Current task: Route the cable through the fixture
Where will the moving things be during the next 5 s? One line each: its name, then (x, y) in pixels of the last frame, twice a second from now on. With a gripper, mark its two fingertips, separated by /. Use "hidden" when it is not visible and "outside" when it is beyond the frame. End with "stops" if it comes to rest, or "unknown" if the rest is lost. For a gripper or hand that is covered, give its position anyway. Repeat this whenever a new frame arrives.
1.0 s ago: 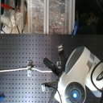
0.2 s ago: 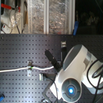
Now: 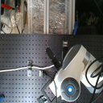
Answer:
white cable with green marks: (51, 66) (51, 67) (51, 67) (51, 69) (51, 70) (50, 71) (50, 71) (50, 71) (50, 71) stops
robot's right gripper: (61, 70)/(62, 69) (62, 68)/(63, 67) (62, 68)/(63, 67) (62, 70)/(62, 69) (61, 69)/(61, 68) (58, 70)/(58, 69) (58, 70)/(58, 69) (55, 70)/(55, 69) (55, 71)/(55, 70) (54, 72)/(54, 71) (53, 71)/(53, 70)

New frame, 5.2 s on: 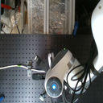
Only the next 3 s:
robot's right gripper: (53, 70)/(53, 69) (53, 69)/(52, 68) (53, 69)/(53, 68) (52, 69)/(52, 68) (50, 68)/(50, 67) (52, 69)/(52, 68) (52, 69)/(52, 68)

